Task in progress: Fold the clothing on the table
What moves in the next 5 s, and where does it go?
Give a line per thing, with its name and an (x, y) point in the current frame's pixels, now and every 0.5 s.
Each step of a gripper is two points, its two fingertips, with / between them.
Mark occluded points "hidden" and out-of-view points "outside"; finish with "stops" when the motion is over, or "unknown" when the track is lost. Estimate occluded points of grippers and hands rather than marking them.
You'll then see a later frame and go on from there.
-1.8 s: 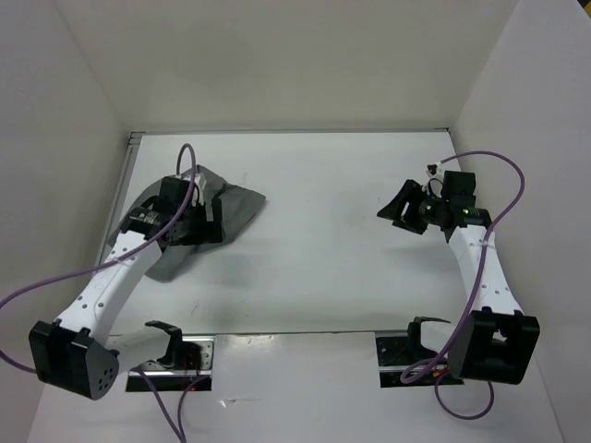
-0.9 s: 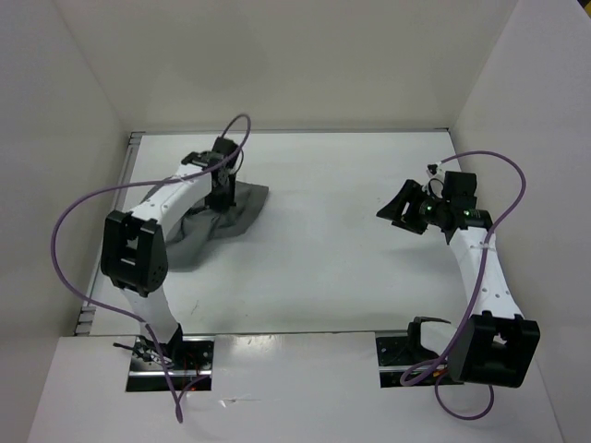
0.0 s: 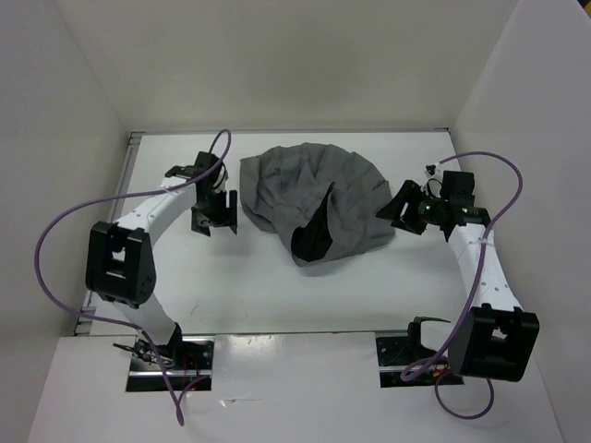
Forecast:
robot's left gripper: (212, 233)/(236, 231) (247, 198)/(268, 194) (250, 197)/(271, 194) (253, 197)/(273, 194) (292, 204)/(308, 207) (294, 215)/(314, 223) (287, 222)/(299, 228) (259, 213)/(259, 213) (238, 187)/(239, 187) (259, 200)/(284, 208) (272, 212)/(296, 220)
robot's right gripper: (377, 214)/(391, 222) (343, 228)/(359, 232) (325, 235)/(342, 235) (348, 244)/(355, 244) (357, 244)/(357, 244) (351, 244)/(351, 244) (351, 243)/(351, 243) stops

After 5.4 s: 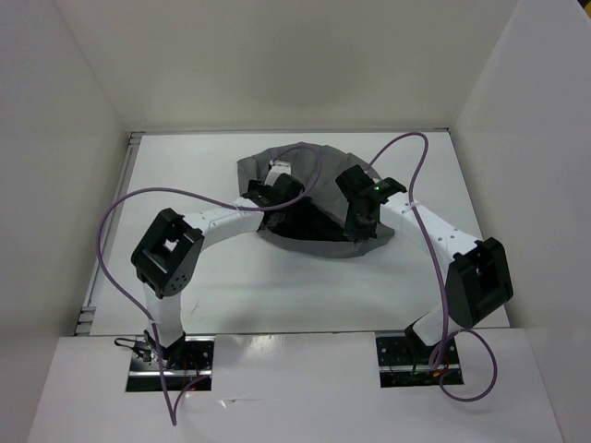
grey pleated skirt: (316, 197) (313, 198) (312, 199) (311, 199) (307, 195) (304, 190) (305, 215) (307, 255) (318, 203) (313, 194) (302, 228)
robot's left gripper: (254, 207)/(279, 210) (237, 192)/(264, 193) (219, 186)/(246, 189) (225, 202)/(242, 205) (229, 213)/(240, 215) (239, 197)/(239, 197) (236, 134)/(236, 134) (221, 192)/(221, 192) (271, 172)/(271, 172) (243, 97)/(243, 97) (241, 260)/(259, 258)
robot's right gripper: (354, 240)/(354, 240) (354, 241)/(354, 241) (352, 238)/(352, 238) (360, 226)/(360, 226) (363, 225)/(363, 225) (367, 207)/(367, 207) (385, 146)/(385, 146) (393, 195)/(393, 195) (360, 176)/(360, 176) (379, 123)/(379, 123) (339, 261)/(354, 264)

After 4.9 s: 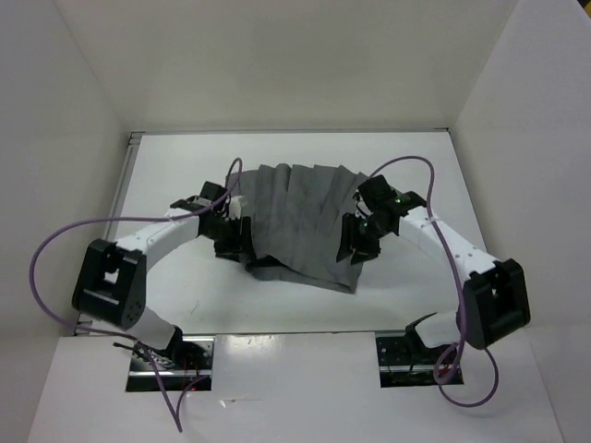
grey pleated skirt: (299, 224) (306, 232) (306, 227) (306, 219) (306, 211) stops
robot's left gripper: (241, 259)/(255, 257) (256, 209)/(260, 208) (249, 238)/(249, 238) (236, 186)/(237, 186) (218, 200)/(233, 193) (226, 253)/(242, 246) (239, 262)/(253, 256) (245, 276)/(255, 272) (245, 259)/(257, 255) (240, 266)/(252, 263) (251, 267)/(251, 267)
robot's right gripper: (338, 258)/(351, 261) (358, 222)/(363, 224) (360, 242)/(361, 242) (366, 189)/(367, 190) (373, 204)/(381, 209) (374, 226)/(382, 231) (377, 229)/(385, 234) (373, 235)/(381, 241) (369, 236)/(377, 242) (368, 237)/(377, 242) (362, 246)/(371, 252)

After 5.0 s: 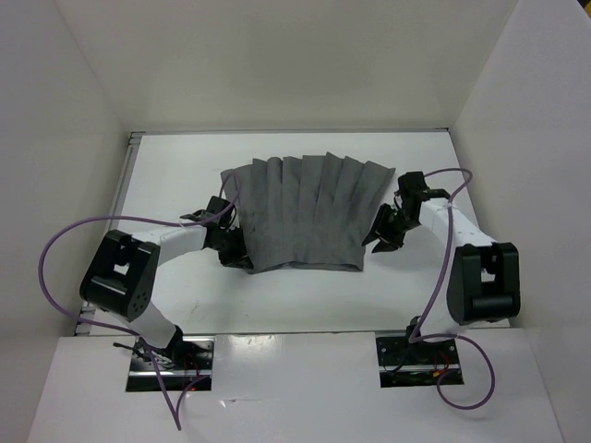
grey pleated skirt: (306, 210) (306, 210) (306, 210) (305, 207) (304, 203) (305, 214) (311, 247) (315, 228) (328, 156) (309, 206) (308, 232)
robot's left gripper: (251, 267)/(251, 267) (252, 267)/(252, 267) (252, 267)/(252, 267) (250, 257)/(250, 257) (249, 181)/(249, 181) (234, 227)/(234, 227) (237, 234)/(237, 234) (243, 216)/(243, 216) (248, 138)/(248, 138) (235, 219)/(235, 219) (231, 248)/(231, 248)
robot's right gripper: (363, 245)/(371, 250) (360, 258)/(369, 263) (348, 266)/(348, 266) (369, 250)/(369, 250) (372, 181)/(372, 181) (367, 226)/(367, 226) (360, 233)/(360, 233) (366, 236)/(366, 236) (388, 135)/(388, 135) (358, 231)/(358, 231) (361, 285)/(361, 285)

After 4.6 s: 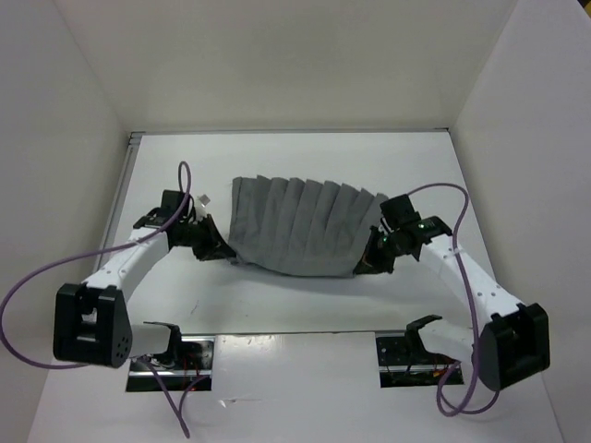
grey pleated skirt: (304, 227) (310, 234) (314, 232) (310, 227) (305, 226) (309, 216) (304, 215) (295, 221) stops
robot's left gripper: (233, 254)/(233, 254) (235, 243)/(235, 243) (247, 210)/(247, 210) (232, 229)/(232, 229) (235, 235)/(235, 235) (240, 214)/(240, 214) (236, 221)/(237, 221) (233, 237)/(233, 237) (238, 207)/(244, 203) (214, 185)/(229, 171) (209, 229)/(229, 217)
robot's right gripper: (355, 271)/(355, 271) (362, 282)/(362, 282) (364, 270)/(364, 270) (361, 266)/(361, 266) (364, 253)/(364, 253) (364, 243)/(364, 243) (363, 243)/(363, 243) (363, 238)/(363, 238) (362, 204)/(365, 206) (357, 168)/(368, 174) (357, 207)/(373, 212)

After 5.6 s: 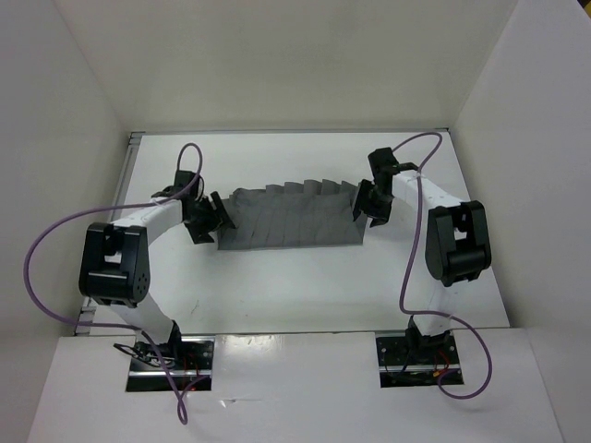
grey pleated skirt: (294, 217) (295, 215) (296, 214) (295, 213) (294, 213) (295, 213) (314, 209) (323, 210) stops
robot's left gripper: (215, 240)/(234, 228) (235, 238)/(235, 238) (235, 221)/(235, 221) (235, 223)/(235, 223) (243, 211)/(243, 211) (280, 193)/(280, 193) (289, 200)/(289, 200) (307, 210)/(307, 210) (329, 240)/(340, 237) (299, 189)/(299, 189) (263, 206)/(263, 206)
robot's right gripper: (355, 220)/(370, 225) (346, 217)/(361, 221) (307, 238)/(307, 238) (290, 232)/(290, 232) (287, 238)/(287, 238) (255, 229)/(255, 229) (307, 174)/(307, 174) (336, 210)/(336, 210) (360, 200)/(360, 200) (340, 198)/(344, 200) (310, 208)/(313, 209)

